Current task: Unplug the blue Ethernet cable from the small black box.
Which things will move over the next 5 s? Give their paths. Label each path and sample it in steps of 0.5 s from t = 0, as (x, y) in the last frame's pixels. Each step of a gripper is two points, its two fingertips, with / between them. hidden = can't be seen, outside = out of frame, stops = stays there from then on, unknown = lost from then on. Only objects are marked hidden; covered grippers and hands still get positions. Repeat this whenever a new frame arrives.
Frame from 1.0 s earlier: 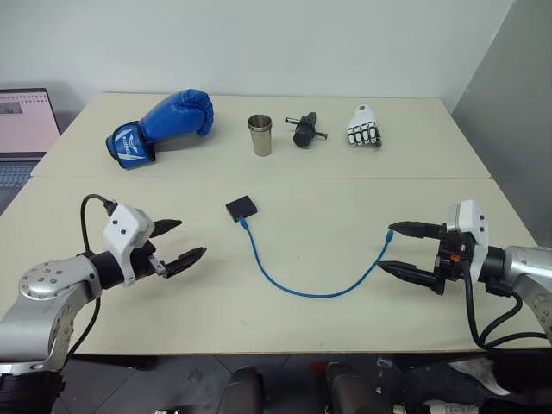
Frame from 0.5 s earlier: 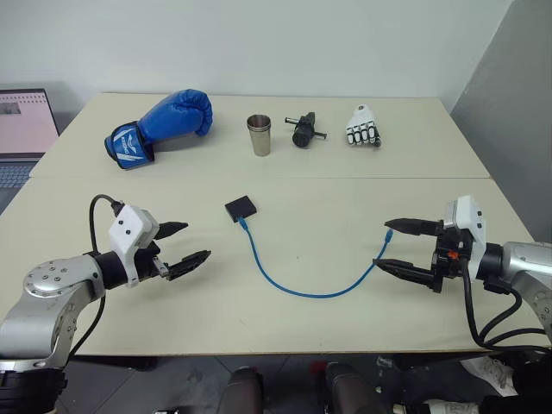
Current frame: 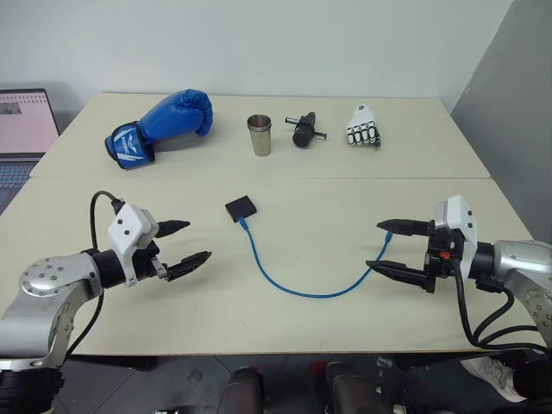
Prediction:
small black box: (241, 209) (241, 209) (240, 209) (239, 209) (237, 209) (238, 208) (237, 206) (236, 204) (248, 205) (253, 207) (256, 209)
blue Ethernet cable: (312, 267) (312, 267) (313, 267) (314, 267) (326, 261) (350, 248) (365, 241) (364, 240) (370, 239) (372, 240) (374, 242)
left gripper: (191, 223)/(212, 253) (171, 233)/(188, 263) (178, 229)/(193, 260) (184, 226)/(199, 257) (196, 222)/(208, 249) (218, 217)/(225, 231) (234, 211)/(238, 217) (235, 210)/(240, 216) (241, 212)/(245, 216) (245, 213)/(250, 217) (248, 214)/(252, 220)
right gripper: (376, 225)/(365, 262) (303, 210)/(283, 241) (281, 215)/(266, 236) (260, 220)/(249, 231) (255, 221)/(251, 224) (268, 214)/(267, 218) (276, 208)/(277, 212) (274, 207)/(274, 211) (281, 211)/(280, 220) (282, 211)/(276, 230) (289, 213)/(279, 232)

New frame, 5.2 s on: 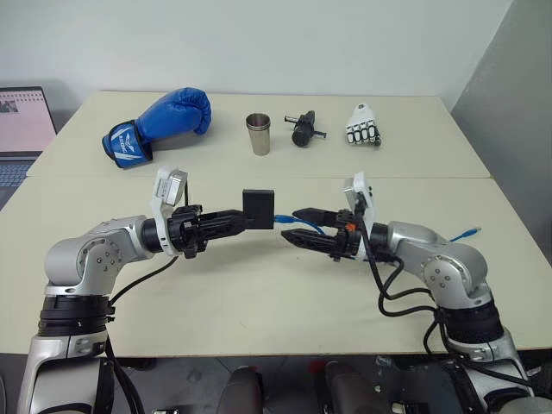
small black box: (258, 210) (258, 210) (258, 210) (258, 210) (258, 211) (247, 210) (245, 210) (230, 199) (202, 187) (191, 202) (189, 205)
blue Ethernet cable: (375, 243) (375, 243) (375, 243) (375, 243) (374, 244) (377, 245) (385, 238) stops
left gripper: (249, 215)/(254, 221) (249, 215)/(254, 221) (249, 215)/(254, 221) (249, 215)/(254, 221) (249, 216)/(254, 222) (238, 214)/(243, 220) (237, 215)/(242, 221) (224, 204)/(230, 210) (198, 192)/(205, 198) (189, 207)/(196, 213) (180, 212)/(201, 215)
right gripper: (292, 213)/(280, 233) (286, 212)/(274, 231) (283, 211)/(271, 226) (280, 212)/(272, 222) (279, 216)/(274, 222) (305, 220)/(301, 223) (350, 208)/(347, 211) (341, 199)/(332, 214) (298, 199)/(284, 232) (289, 209)/(277, 244) (287, 211)/(276, 247)

